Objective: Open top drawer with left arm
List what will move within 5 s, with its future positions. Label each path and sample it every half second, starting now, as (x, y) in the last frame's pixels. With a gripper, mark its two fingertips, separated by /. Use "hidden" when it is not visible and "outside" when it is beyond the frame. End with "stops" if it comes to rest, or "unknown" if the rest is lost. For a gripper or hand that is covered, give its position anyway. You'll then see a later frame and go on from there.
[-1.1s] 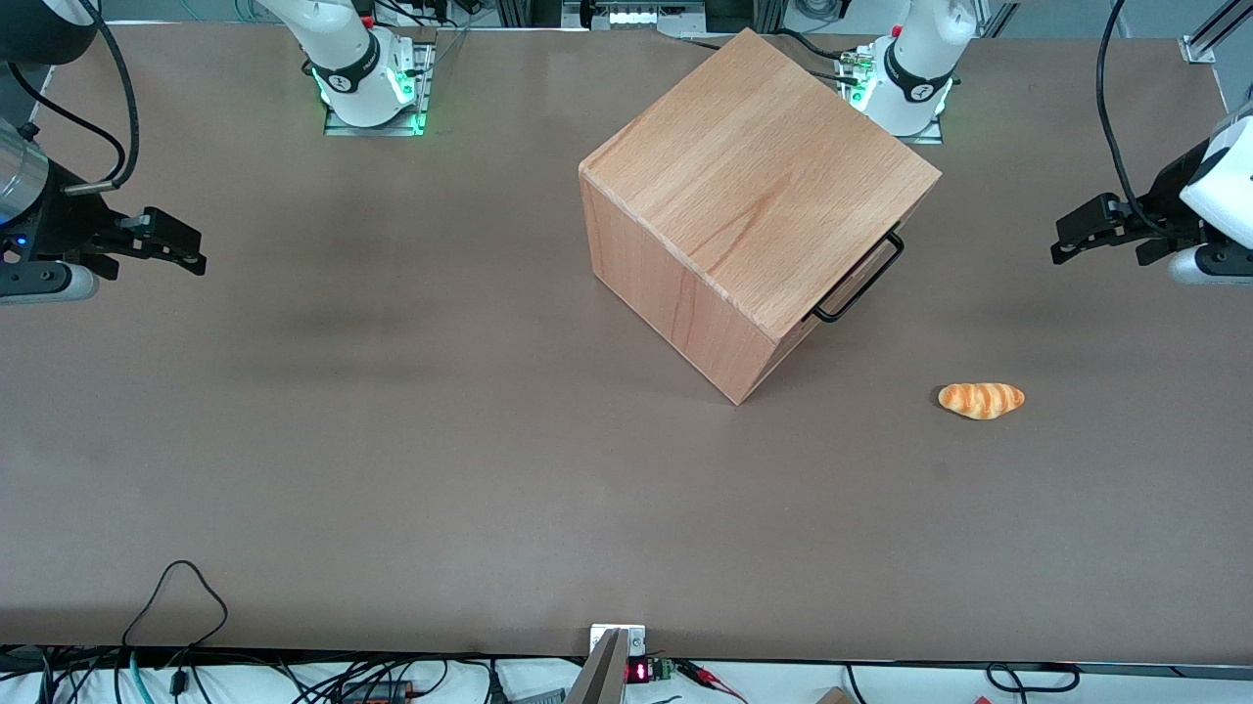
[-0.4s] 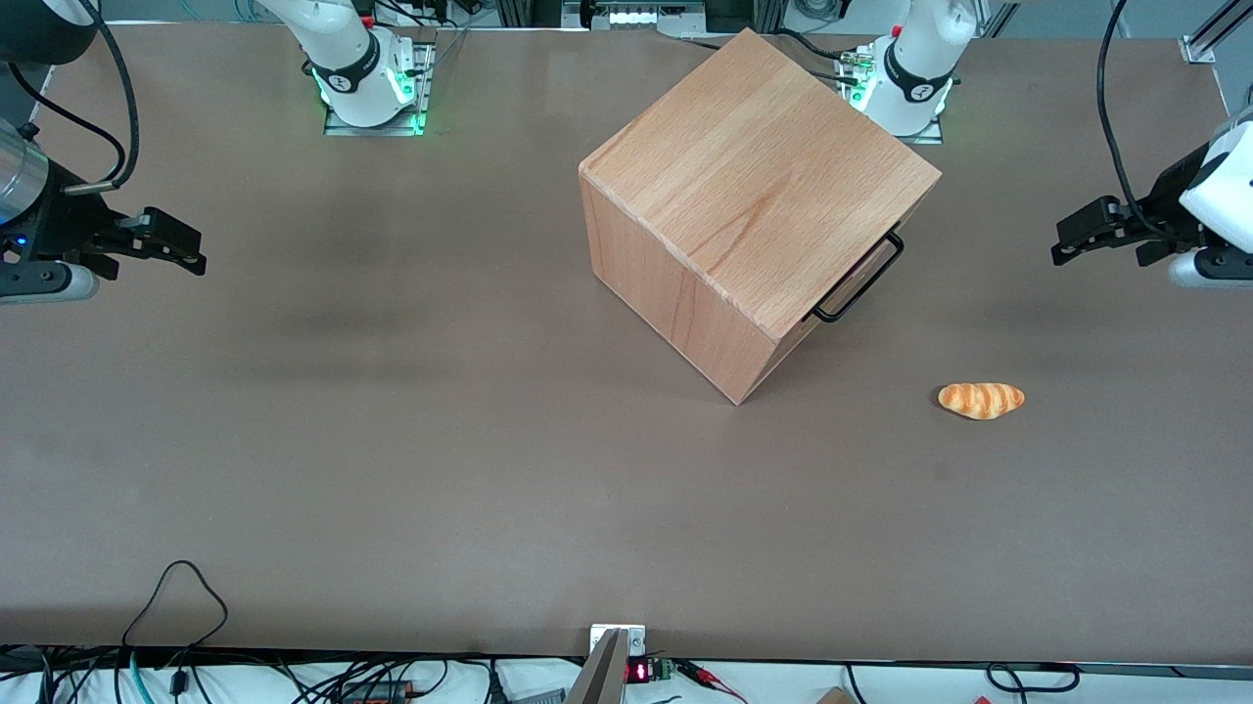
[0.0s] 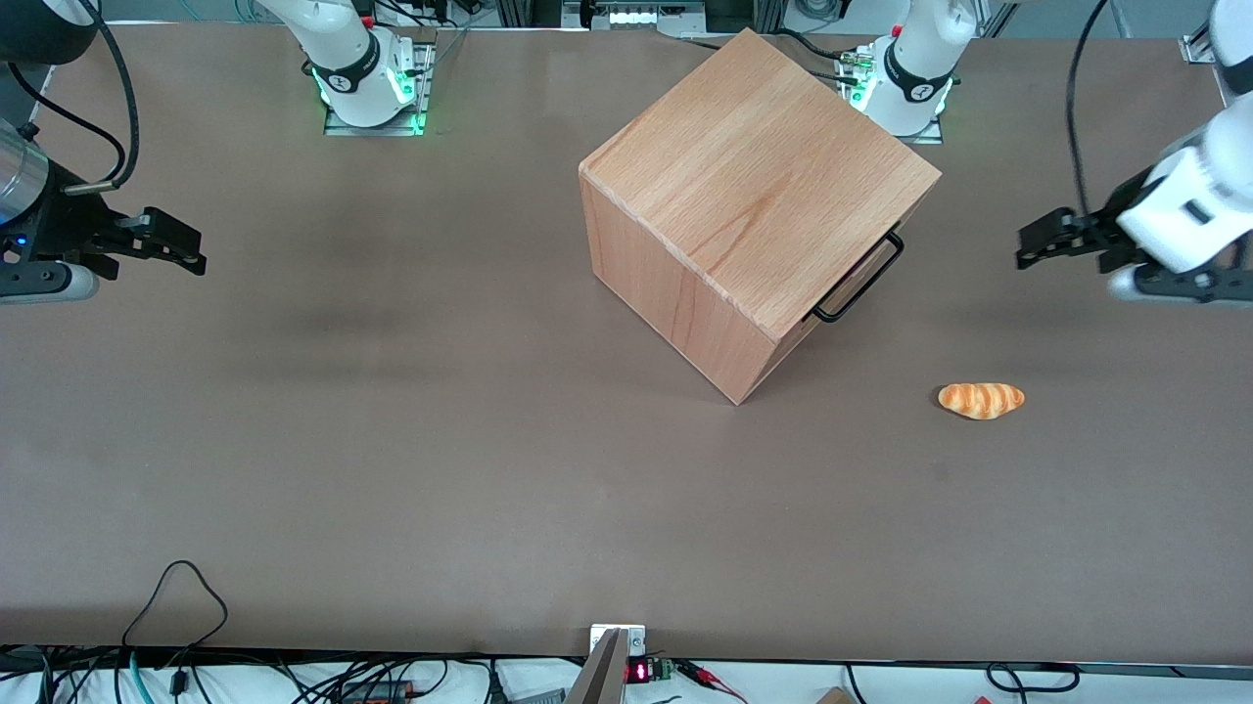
wooden top drawer with black handle: (765, 215) (765, 215) (765, 215) (765, 215) (765, 215) (765, 215) (765, 215) (765, 215) (767, 216) (783, 229) (852, 282)
gripper: (1021, 261)/(1097, 265) (941, 284)/(1007, 301) (887, 280)/(944, 306) (868, 272)/(923, 301) (865, 274)/(917, 305) (864, 277)/(916, 311) (866, 276)/(914, 317) (867, 277)/(910, 321) (856, 279)/(895, 321) (875, 299)/(918, 338) (951, 362)/(1005, 395)

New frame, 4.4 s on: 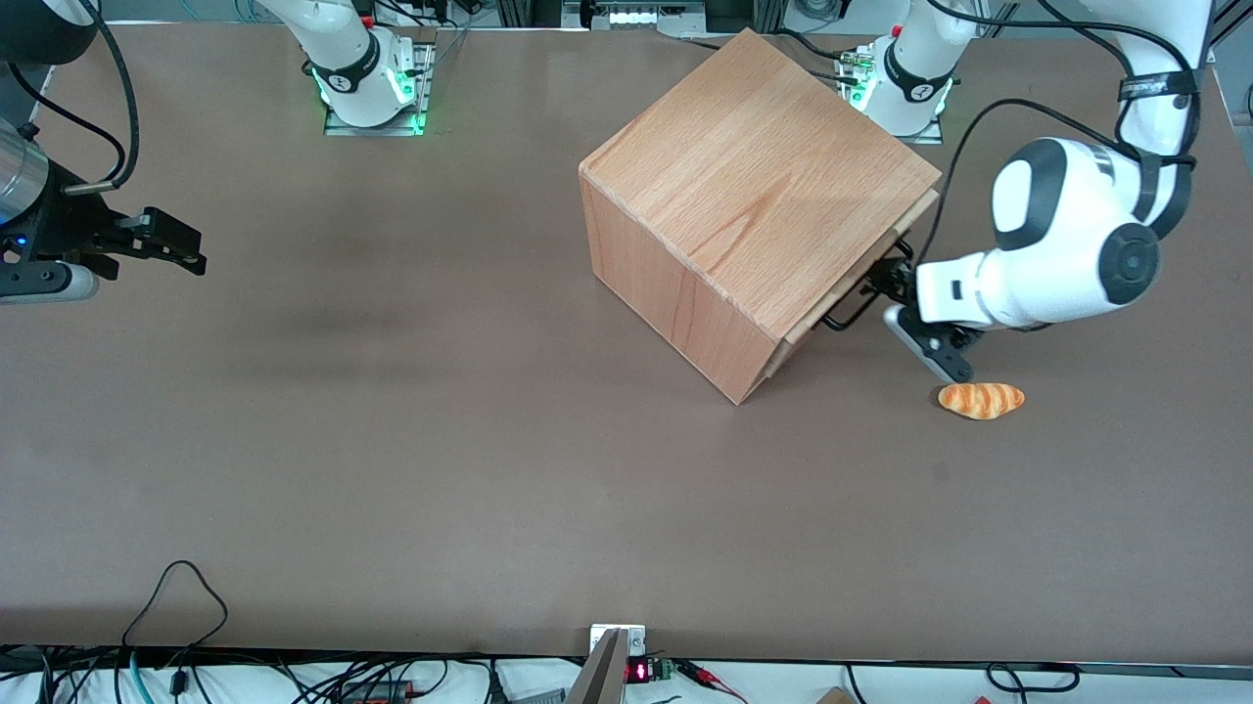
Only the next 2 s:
wooden top drawer with black handle: (775, 223) (844, 277) (913, 330) (920, 338) (920, 338)
gripper: (869, 293)/(910, 333) (944, 356)/(996, 391) (1015, 396)/(1077, 424) (1052, 393)/(1119, 416) (1114, 309)/(1194, 318)

